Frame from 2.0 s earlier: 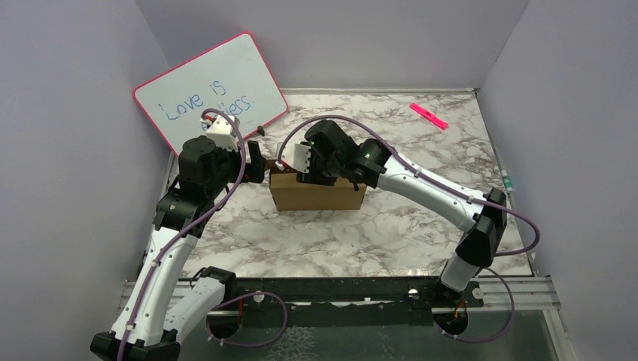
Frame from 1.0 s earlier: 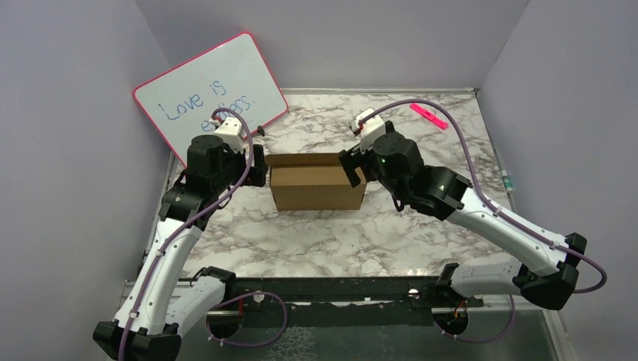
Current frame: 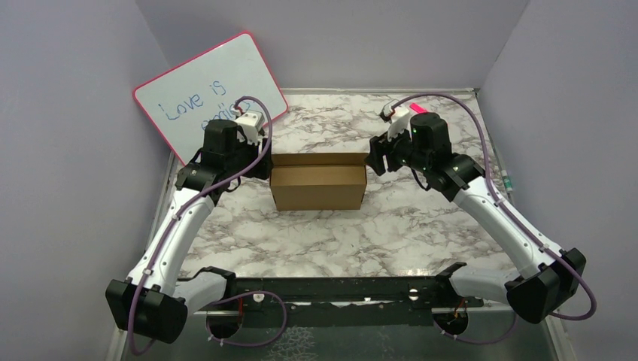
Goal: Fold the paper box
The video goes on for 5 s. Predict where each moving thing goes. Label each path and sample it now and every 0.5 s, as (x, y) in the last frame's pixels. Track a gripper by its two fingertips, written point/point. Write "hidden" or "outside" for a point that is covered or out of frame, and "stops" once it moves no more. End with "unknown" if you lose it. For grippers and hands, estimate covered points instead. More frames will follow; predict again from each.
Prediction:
robot's left gripper: (252, 158)/(272, 164) (262, 159)/(270, 162) (269, 162)/(273, 163) (271, 162)/(275, 162) (272, 162)/(276, 163) (272, 163)/(276, 163) (271, 164)/(275, 165) (270, 165)/(273, 165) (265, 165)/(269, 166) stops
robot's right gripper: (366, 158)/(383, 147) (368, 160)/(375, 155) (366, 160)/(368, 159) (366, 158)/(368, 158) (364, 156)/(366, 156) (363, 157)/(365, 157) (363, 159)/(365, 159) (362, 159)/(363, 159) (358, 160)/(359, 159) stops

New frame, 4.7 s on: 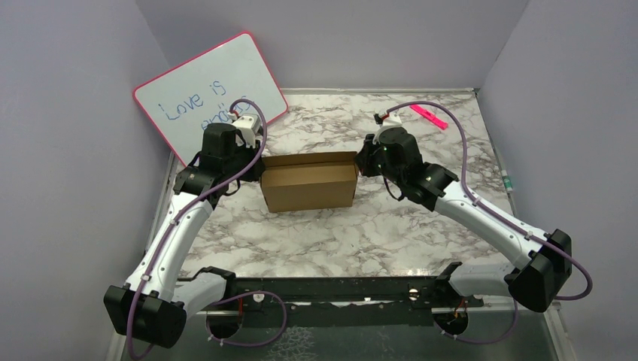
robot's left gripper: (261, 166)/(265, 166) (262, 166)/(266, 166) (260, 165)/(264, 165) (259, 168)/(262, 168) (259, 168)/(262, 168) (258, 170)/(261, 171) (256, 172)/(273, 173) (247, 177)/(269, 176) (245, 175)/(259, 175) (240, 166)/(254, 167) (240, 157)/(254, 159)
robot's right gripper: (355, 159)/(356, 159) (354, 159)/(355, 158) (353, 159)/(354, 159) (350, 158)/(351, 158) (348, 156)/(349, 156) (349, 158)/(350, 158) (344, 164)/(349, 163) (341, 173)/(355, 171) (346, 158)/(361, 155) (348, 149)/(360, 143) (349, 153)/(352, 151)

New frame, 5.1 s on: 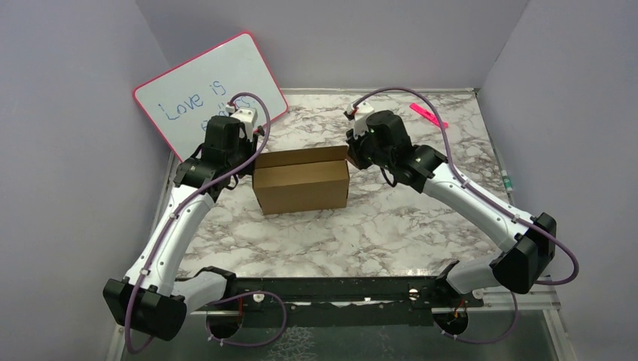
robot's left gripper: (242, 158)/(253, 160) (252, 159)/(252, 159) (255, 160)/(255, 160) (256, 159)/(256, 159) (256, 160)/(256, 160) (256, 161)/(256, 161) (256, 162)/(256, 162) (257, 162)/(257, 162) (256, 163)/(256, 163) (257, 164)/(257, 164) (258, 170)/(258, 170)

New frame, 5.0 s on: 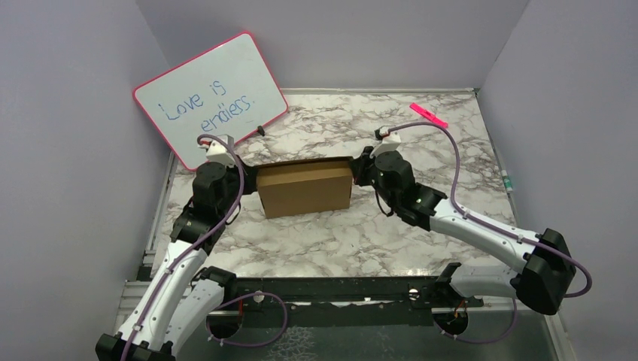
brown cardboard box: (304, 186) (305, 187) (306, 189) (306, 189) (306, 190) (307, 189) (313, 184) (322, 181) (321, 183) stops
robot's left gripper: (258, 170)/(258, 170) (258, 174)/(259, 174) (254, 190)/(273, 187) (247, 183)/(271, 175) (245, 176)/(264, 166) (257, 182)/(268, 177) (269, 168)/(275, 165) (274, 172)/(282, 168) (274, 179)/(279, 175) stops
robot's right gripper: (350, 163)/(350, 163) (349, 168)/(351, 168) (343, 182)/(360, 177) (354, 159)/(373, 158) (352, 163)/(363, 166) (350, 172)/(359, 173) (358, 172)/(364, 171) (363, 163)/(369, 162) (364, 162)/(369, 161) (363, 163)/(371, 161) (363, 171)/(369, 169)

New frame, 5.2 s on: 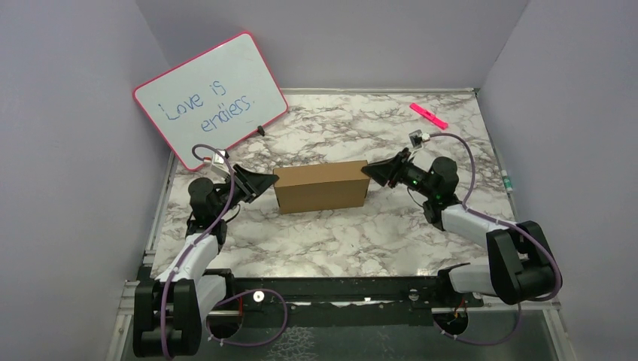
robot's left gripper: (273, 179)/(276, 177) (274, 176)/(277, 173) (273, 174)/(276, 172) (273, 182)/(278, 178) (273, 181)/(279, 177) (275, 188)/(277, 187) (276, 184)/(276, 184) (265, 171)/(275, 168) (275, 148)/(295, 162) (315, 158)/(323, 188) (322, 164)/(323, 193)
robot's right gripper: (363, 172)/(367, 170) (364, 171)/(368, 169) (365, 169)/(369, 167) (366, 169)/(369, 167) (366, 169)/(369, 167) (365, 169)/(368, 167) (365, 169)/(370, 166) (366, 167)/(379, 159) (377, 167)/(395, 153) (400, 171)/(426, 155) (403, 177)/(429, 162)

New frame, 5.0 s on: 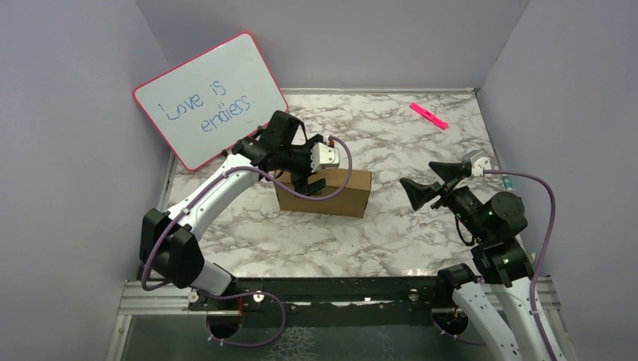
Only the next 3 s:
brown cardboard box: (323, 189) (324, 188) (322, 167) (330, 179) (328, 184) (327, 190) (327, 195)
robot's left gripper: (322, 164)/(323, 192) (327, 173)/(327, 191) (319, 156)/(323, 175) (330, 174)/(332, 192) (330, 184)/(332, 212) (316, 174)/(327, 202) (234, 147)/(265, 149)

